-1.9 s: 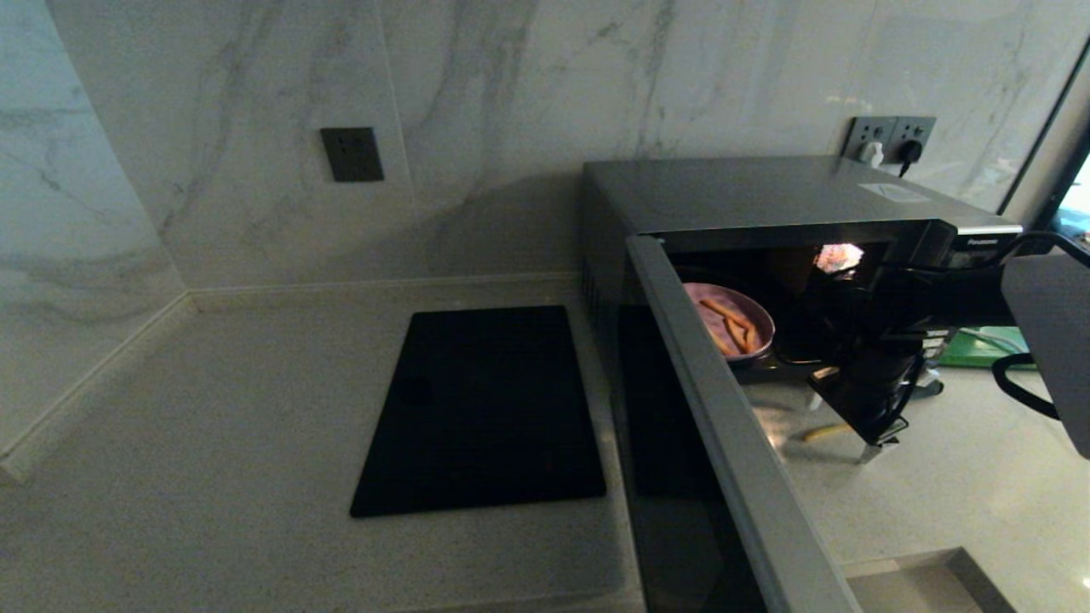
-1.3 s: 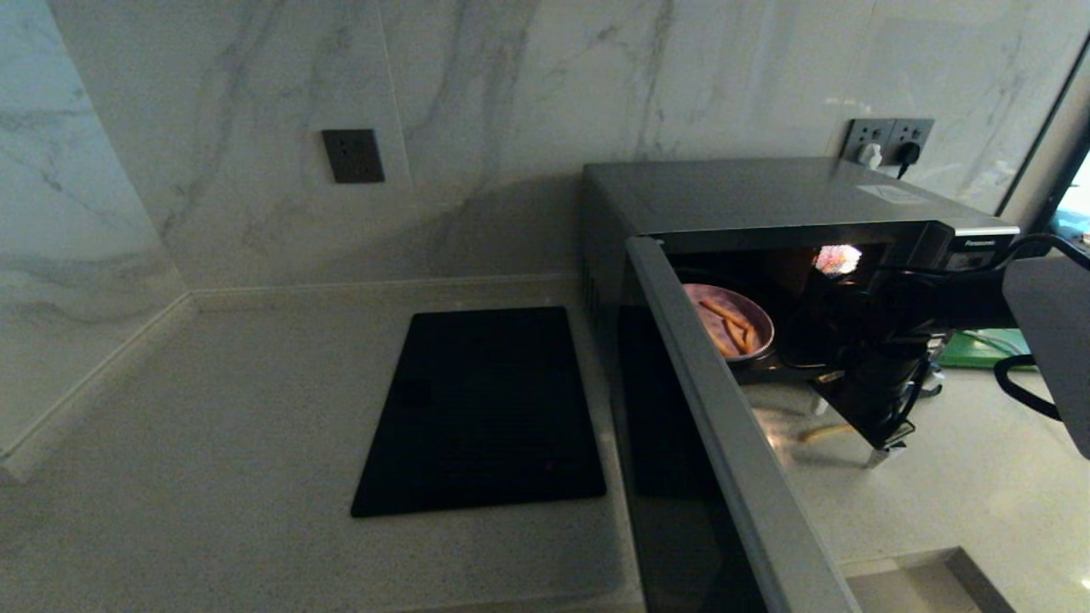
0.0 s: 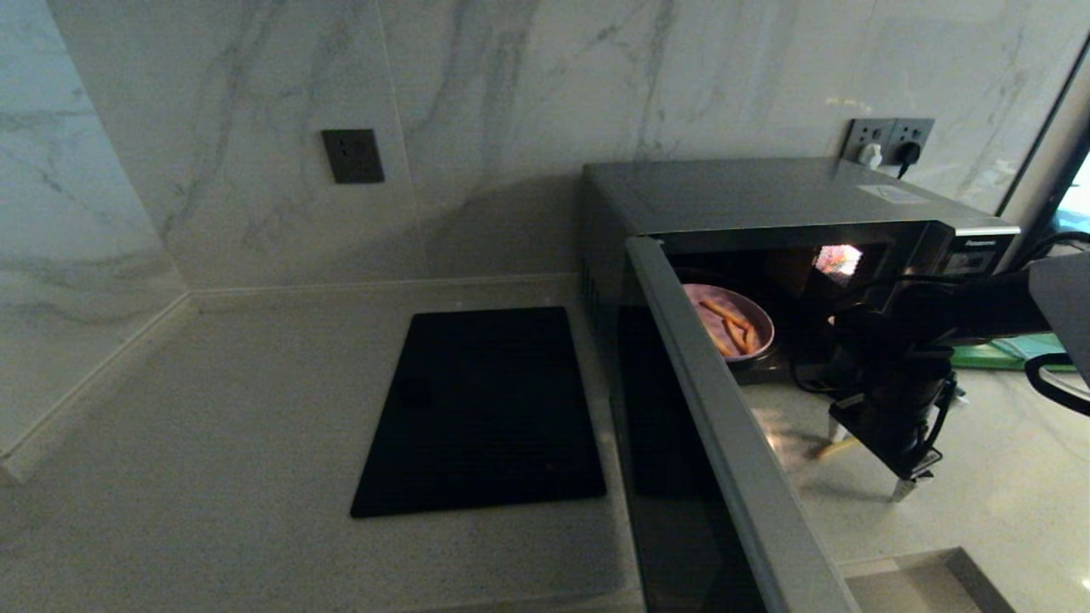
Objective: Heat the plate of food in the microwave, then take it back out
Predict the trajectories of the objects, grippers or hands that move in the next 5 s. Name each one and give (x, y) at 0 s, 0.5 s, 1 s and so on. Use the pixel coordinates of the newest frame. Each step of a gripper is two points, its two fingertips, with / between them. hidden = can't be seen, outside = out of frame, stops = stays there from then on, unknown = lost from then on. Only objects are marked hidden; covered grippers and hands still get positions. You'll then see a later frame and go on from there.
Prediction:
orange french fry: (840, 446) (845, 454) (853, 466) (866, 483) (867, 479) (850, 430) (804, 363) (755, 330) (745, 324) stops
black and silver microwave door: (705, 456) (705, 456) (705, 456) (705, 456) (705, 456) (705, 456) (705, 456) (701, 456) (692, 455) (683, 455) (677, 455)
robot's right gripper: (840, 457)/(900, 512) (846, 461)/(907, 516) (856, 472)/(891, 504) (877, 494)/(878, 496) (882, 484)/(884, 485) (865, 430)/(866, 431) (818, 352)/(819, 353) (767, 327)/(768, 327) (748, 315)/(749, 316) (740, 321)/(749, 329) (729, 310)/(764, 339)

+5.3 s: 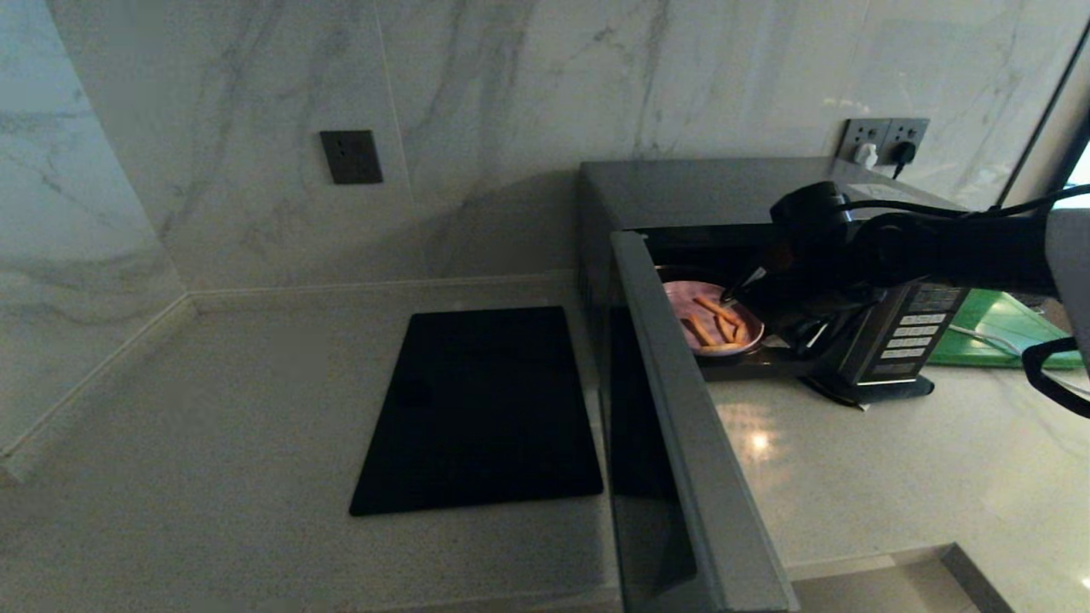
robot's right gripper: (731, 306)/(773, 341) (776, 301)/(828, 343) (838, 325)/(909, 377) (986, 358)/outside (1054, 278)/outside (991, 299)/outside (885, 310)/(1000, 312) (861, 334)/(866, 333) (757, 392)/(761, 391) (678, 410)/(681, 408) (642, 461)/(646, 458)

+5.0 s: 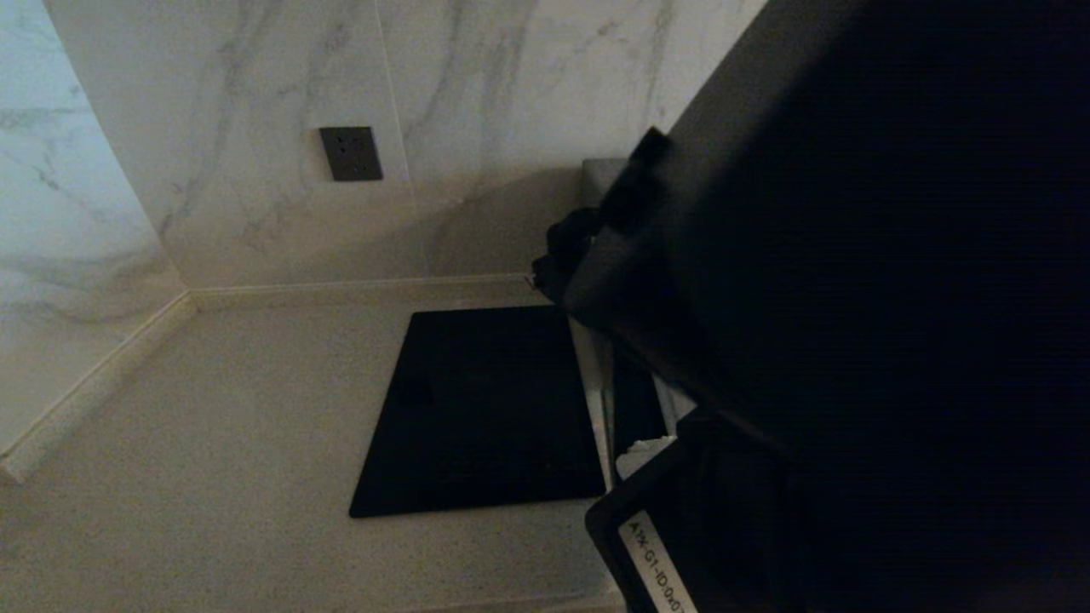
black and silver microwave door: (685, 456) (755, 453) (801, 432) (820, 407) (823, 382) (815, 359) (801, 341) (790, 328) (783, 319) stops
robot's right gripper: (642, 461)/(646, 458) (765, 435)/(769, 433) (852, 377)/(856, 377) (925, 344)/(929, 344) (963, 333)/(967, 333) (960, 320)/(963, 321) (936, 300)/(939, 300) (912, 278)/(914, 279) (889, 259)/(891, 259) (884, 251)/(886, 252) (878, 246)/(880, 247)

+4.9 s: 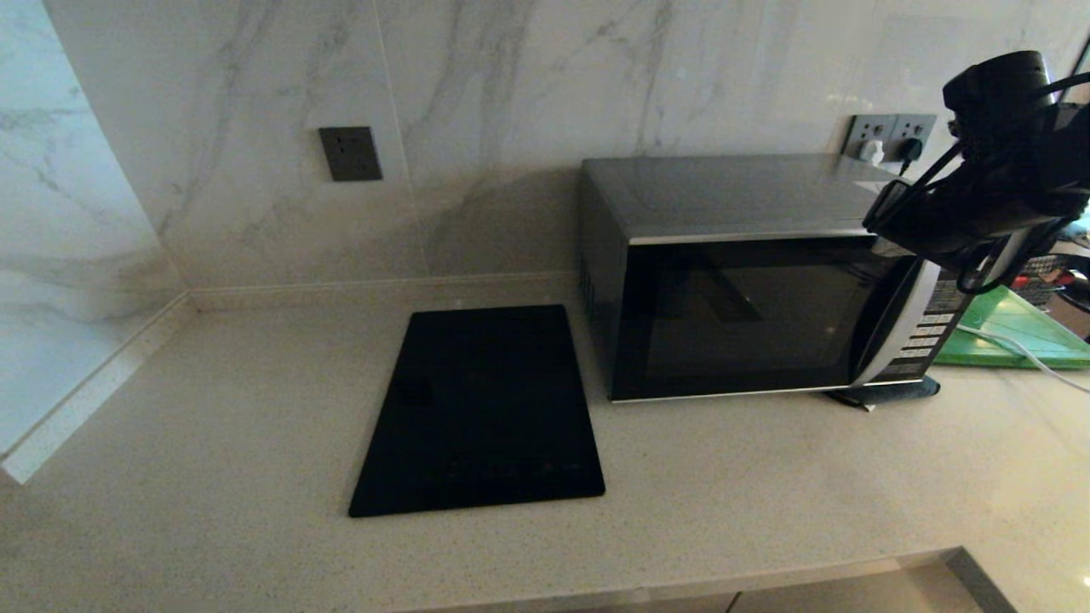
robot's right gripper: (877, 246)/(879, 247) (907, 245)/(909, 246) (1031, 251)/(1034, 252) outside outside outside (1064, 423)/(1064, 425) (1008, 422)/(1008, 423) (997, 413)/(997, 415) (962, 394)/(962, 396) (938, 383)/(938, 385)

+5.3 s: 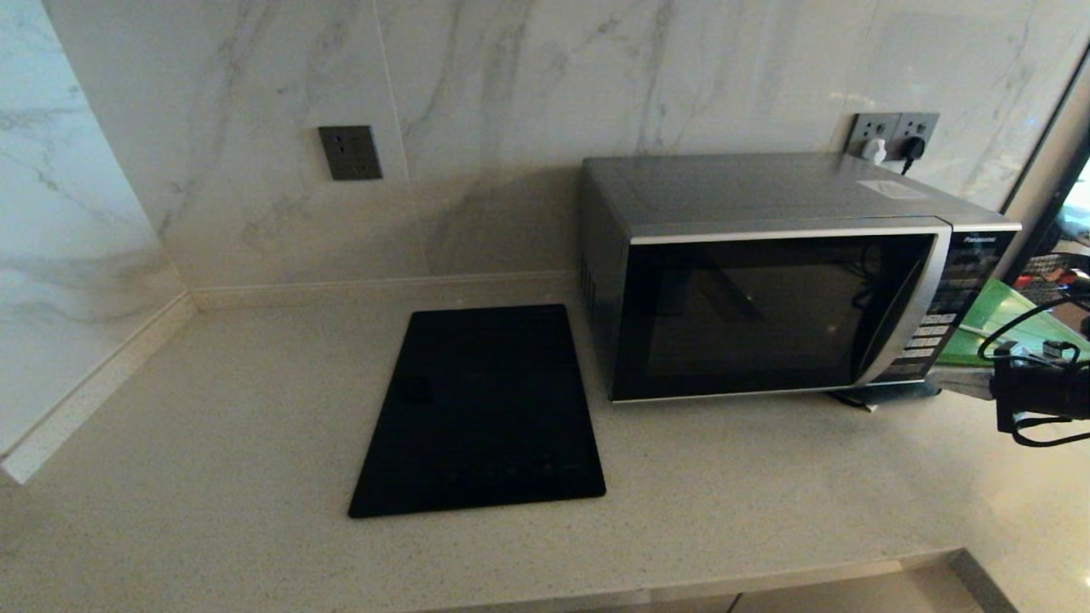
robot's right gripper: (931, 377)/(932, 379) (921, 375)/(921, 376) (911, 374)/(911, 376) (909, 368)/(909, 370) (907, 363)/(908, 364) (923, 363)/(923, 365) (1019, 334)/(1020, 336) outside outside stops

